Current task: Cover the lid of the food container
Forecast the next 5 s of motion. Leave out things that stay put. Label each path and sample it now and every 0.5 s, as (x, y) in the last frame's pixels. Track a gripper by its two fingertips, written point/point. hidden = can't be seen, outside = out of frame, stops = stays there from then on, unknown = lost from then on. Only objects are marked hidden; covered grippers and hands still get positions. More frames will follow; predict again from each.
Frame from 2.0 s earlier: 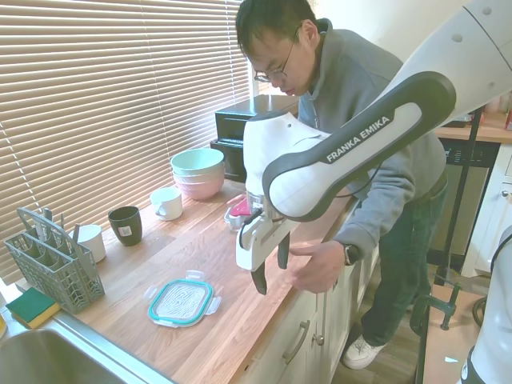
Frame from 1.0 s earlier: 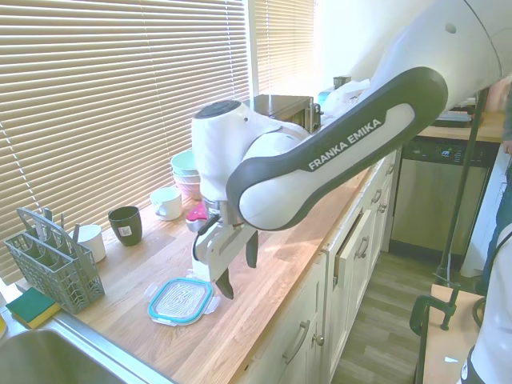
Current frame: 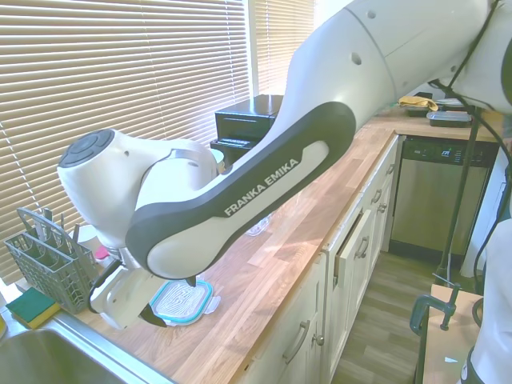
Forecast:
clear lid with teal rim: (181, 302) (181, 302) (181, 302) (181, 302) (181, 302) (185, 298) (189, 295) (193, 292) (198, 285) (201, 273) (200, 267)
robot gripper with black fingers: (166, 326)/(194, 286) (167, 330)/(192, 289) (167, 335)/(191, 292) (167, 338)/(189, 294) (160, 335)/(184, 292) (164, 323)/(183, 292) (172, 310)/(182, 295) (177, 300)/(180, 295) (178, 292)/(182, 288) (184, 274)/(188, 271) (190, 253)/(194, 250)

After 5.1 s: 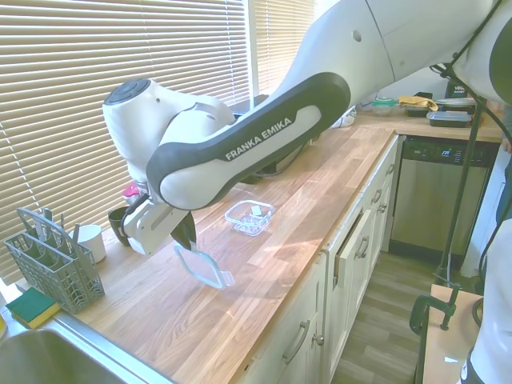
clear lid with teal rim: (200, 266) (214, 242) (226, 222) (231, 215) (235, 208) (232, 203) (229, 201) (229, 204) (231, 208) (236, 208) (239, 206)
robot gripper with black fingers: (190, 250)/(194, 247) (206, 223)/(210, 220) (219, 203)/(224, 200) (225, 195)/(229, 193) (229, 188)/(233, 186) (228, 183)/(232, 181) (224, 181)/(228, 179) (224, 186)/(228, 184) (226, 190)/(230, 188) (232, 189)/(236, 187) (238, 185)/(242, 183)

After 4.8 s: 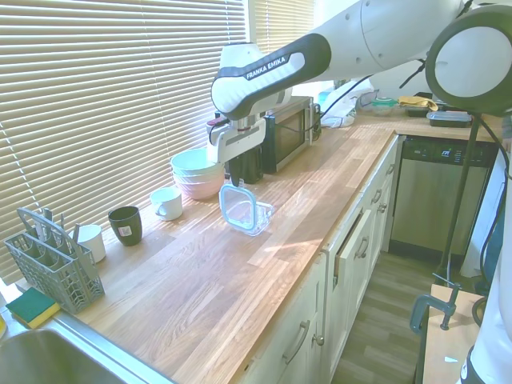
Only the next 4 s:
clear lid with teal rim: (238, 207) (241, 204) (246, 200) (249, 200) (249, 205) (249, 209) (250, 213) stops
robot gripper with black fingers: (236, 187)/(240, 185) (241, 183)/(245, 181) (250, 178)/(254, 177) (257, 180)/(260, 178) (262, 190)/(265, 187) (264, 199)/(268, 195) (266, 203)/(270, 200) (270, 202)/(275, 199) (268, 198)/(279, 195)

